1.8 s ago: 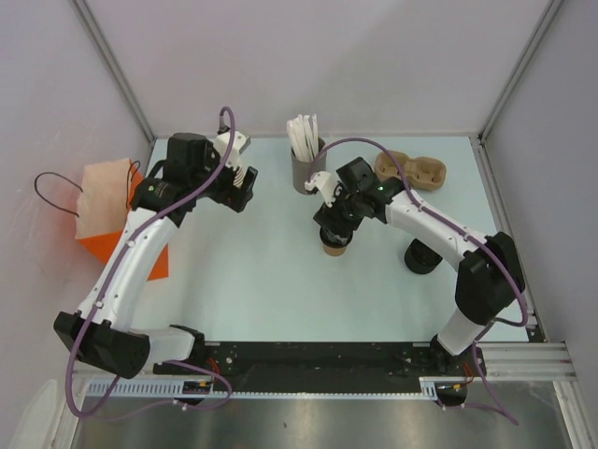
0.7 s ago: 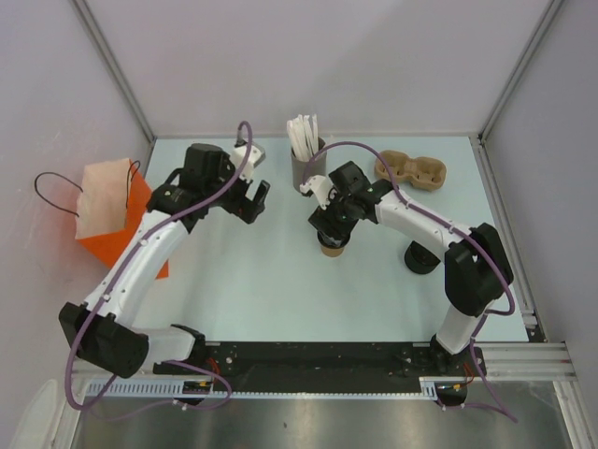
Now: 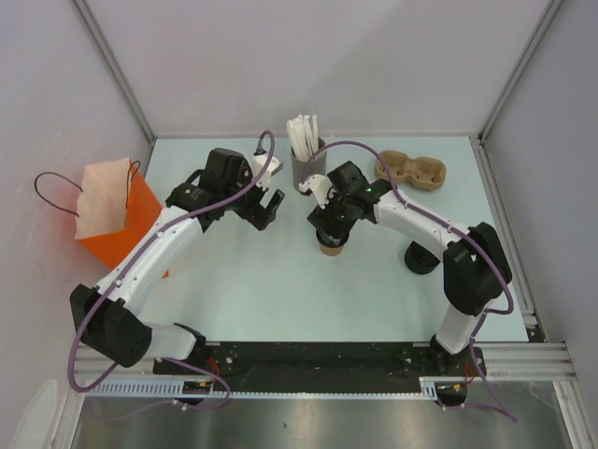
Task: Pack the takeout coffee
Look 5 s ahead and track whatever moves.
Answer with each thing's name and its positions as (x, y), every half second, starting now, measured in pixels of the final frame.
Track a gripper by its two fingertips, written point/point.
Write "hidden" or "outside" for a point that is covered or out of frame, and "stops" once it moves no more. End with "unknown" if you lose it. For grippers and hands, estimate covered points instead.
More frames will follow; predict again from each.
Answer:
orange paper bag: (122, 223) (122, 223) (122, 223) (122, 223) (122, 223) (123, 222) (132, 220) (167, 218) (201, 223) (222, 226) (238, 230)
brown coffee cup with black lid: (332, 240) (342, 233) (351, 230) (352, 233) (351, 237) (350, 237) (350, 237) (351, 236) (354, 233) (360, 229) (368, 224)
robot's left gripper: (249, 196)/(274, 217) (240, 188)/(266, 210) (198, 156)/(231, 175) (113, 140)/(158, 154) (89, 162)/(129, 173) (116, 165)/(128, 169) (134, 164)/(135, 165) (175, 170)/(175, 170) (215, 190)/(215, 190) (241, 201)/(241, 201) (258, 204)/(258, 204)
robot's right gripper: (327, 239)/(339, 221) (336, 232)/(349, 214) (347, 227)/(362, 211) (346, 230)/(360, 214) (345, 233)/(359, 218) (345, 234)/(359, 218) (344, 234)/(359, 218) (345, 233)/(359, 217) (348, 231)/(363, 215) (356, 224)/(372, 210) (362, 222)/(378, 208)

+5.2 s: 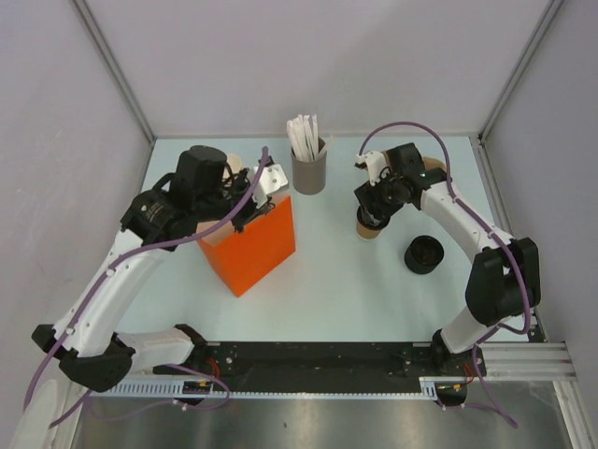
orange paper bag: (243, 232) (246, 234) (246, 234) (246, 234) (246, 234) (249, 235) (253, 232) (259, 224) (265, 227) (266, 223) (266, 221)
brown coffee cup with black lid: (371, 222) (370, 214) (363, 190) (345, 173) (313, 176) (280, 187) (264, 209) (276, 215) (282, 203) stops
robot's left gripper: (271, 208)/(271, 208) (264, 171)/(280, 200) (188, 137)/(222, 162) (189, 147)/(216, 167) (209, 165)/(209, 165) (224, 171)/(224, 171) (229, 165)/(229, 165) (240, 169)/(240, 169) (244, 177)/(244, 177) (248, 172)/(248, 172) (234, 161)/(234, 161)
robot's right gripper: (365, 220)/(382, 206) (365, 213)/(382, 199) (363, 186)/(380, 170) (352, 171)/(369, 150) (317, 183)/(331, 157) (283, 185)/(296, 158) (269, 219)/(278, 193) (274, 222)/(286, 197) (279, 207)/(293, 185) stops

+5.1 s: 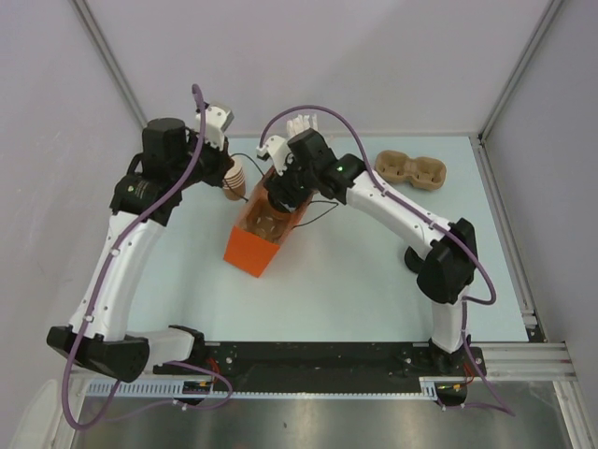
orange paper bag: (266, 221) (263, 219) (259, 217) stops
brown coffee cup with black lid: (281, 200) (274, 205) (272, 211) (269, 212) stops
robot's left gripper: (233, 162)/(233, 162) (214, 162)/(214, 162) (203, 166)/(203, 166) (196, 169)/(196, 169) (197, 172)/(197, 172) (200, 170)/(200, 170) (203, 171)/(203, 171) (208, 176)/(208, 176) (208, 178)/(210, 178) (205, 169)/(208, 169) (202, 170)/(207, 171)
robot's right gripper: (279, 204)/(292, 185) (273, 206)/(284, 186) (271, 215)/(282, 196) (270, 217)/(280, 198) (269, 217)/(279, 199) (267, 218)/(280, 195) (261, 214)/(276, 190) (257, 186)/(273, 157) (280, 167)/(297, 128) (311, 202)/(319, 166) (297, 193)/(304, 158)

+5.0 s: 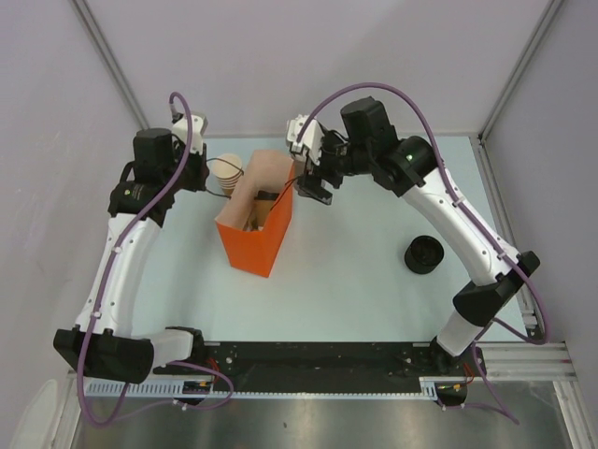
orange paper bag: (257, 215) (257, 215) (258, 215) (279, 224) (302, 228) (318, 228) (320, 227) (322, 226) (327, 229) (332, 224) (334, 223)
brown coffee cup with black lid: (267, 209) (267, 209) (268, 209) (290, 220) (301, 225) hidden hidden hidden hidden hidden hidden
robot's left gripper: (203, 170)/(207, 171) (203, 171)/(208, 172) (212, 157)/(212, 157) (248, 151)/(248, 151) (291, 137)/(291, 137) (313, 139)/(313, 139) (325, 139)/(325, 139) (336, 139)/(336, 139) (341, 141)/(341, 141) (341, 139)/(344, 143) (314, 111)/(339, 135)
robot's right gripper: (299, 193)/(306, 157) (294, 183)/(296, 175) (296, 183)/(296, 183) (312, 180)/(312, 180) (323, 196)/(323, 196) (327, 203)/(327, 203) (328, 208)/(328, 208) (330, 209)/(330, 209) (335, 213)/(335, 213) (333, 235)/(333, 218) (340, 219)/(347, 177)

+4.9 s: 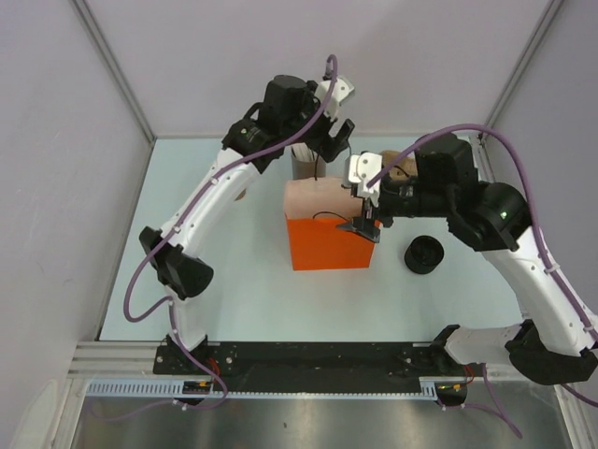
white wrapped straw: (297, 150) (297, 150) (297, 150) (297, 150) (297, 150) (297, 150) (297, 149) (295, 145) (291, 138) (288, 131) (284, 123)
robot's left gripper: (323, 118)/(346, 143) (272, 99)/(301, 116) (270, 119)/(293, 128) (273, 126)/(287, 131) (282, 134)/(293, 137) (292, 139)/(298, 140) (295, 139)/(298, 140) (291, 132)/(293, 132) (288, 122)/(290, 122) (283, 113)/(285, 114) (278, 106)/(280, 106)
robot's right gripper: (337, 225)/(342, 187) (365, 182)/(384, 144) (412, 175)/(440, 153) (426, 173)/(453, 157) (423, 175)/(448, 160) stops

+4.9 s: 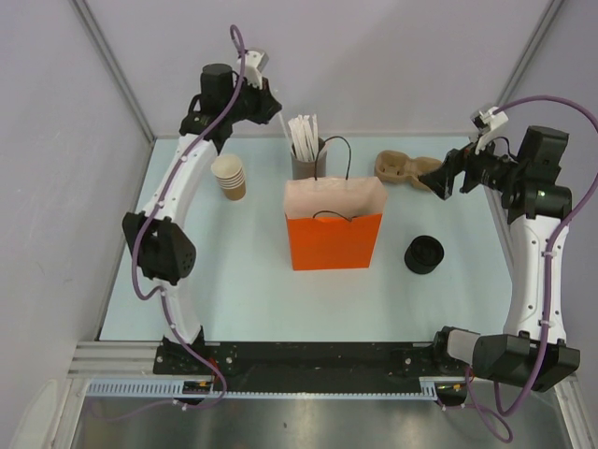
white wrapped straw: (285, 124) (280, 117) (274, 106) (269, 103) (270, 117) (277, 138) (288, 161) (296, 173) (305, 180) (310, 194) hidden
robot's left gripper: (279, 106)/(281, 106) (274, 100)/(276, 100) (265, 85)/(267, 86) (259, 83)/(261, 84) (262, 103)/(264, 104) (264, 116)/(266, 117) (279, 143)/(280, 145) (290, 158)/(291, 159) (299, 165)/(300, 167) (304, 184)/(306, 189) (303, 182)/(306, 190)
robot's right gripper: (421, 176)/(446, 160) (419, 178)/(443, 161) (415, 179)/(439, 161) (406, 182)/(431, 161) (401, 185)/(424, 164) (399, 191)/(421, 172) (399, 191)/(421, 173) (402, 192)/(425, 176) (405, 192)/(429, 177) stops

